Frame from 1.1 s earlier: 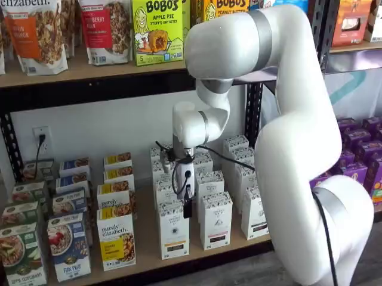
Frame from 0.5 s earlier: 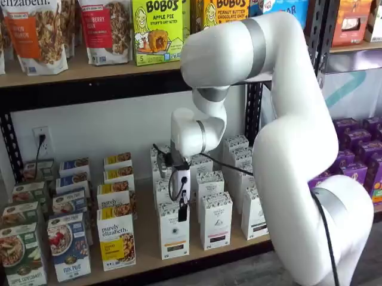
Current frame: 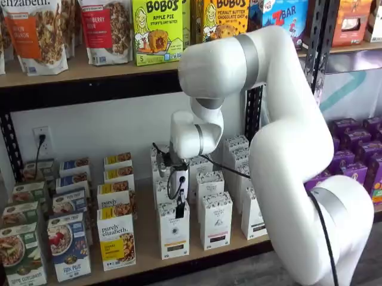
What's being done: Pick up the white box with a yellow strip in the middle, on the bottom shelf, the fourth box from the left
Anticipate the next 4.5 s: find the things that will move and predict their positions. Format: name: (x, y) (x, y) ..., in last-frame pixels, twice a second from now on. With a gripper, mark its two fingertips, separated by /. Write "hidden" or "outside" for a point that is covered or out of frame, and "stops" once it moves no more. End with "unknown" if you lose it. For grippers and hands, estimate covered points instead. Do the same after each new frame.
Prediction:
white box with yellow strip: (174, 229) (174, 229) (174, 229) (174, 229) (174, 229) (174, 230) (175, 232) (178, 236) (182, 241) (184, 242)
gripper: (179, 215)/(174, 197) (180, 216)/(175, 198) (181, 220)/(176, 203) (181, 223)/(176, 206) (180, 223)/(175, 208) (179, 224)/(175, 211) (178, 224)/(175, 214) (182, 226)/(179, 216) (184, 230)/(181, 219) (191, 230)/(187, 218)

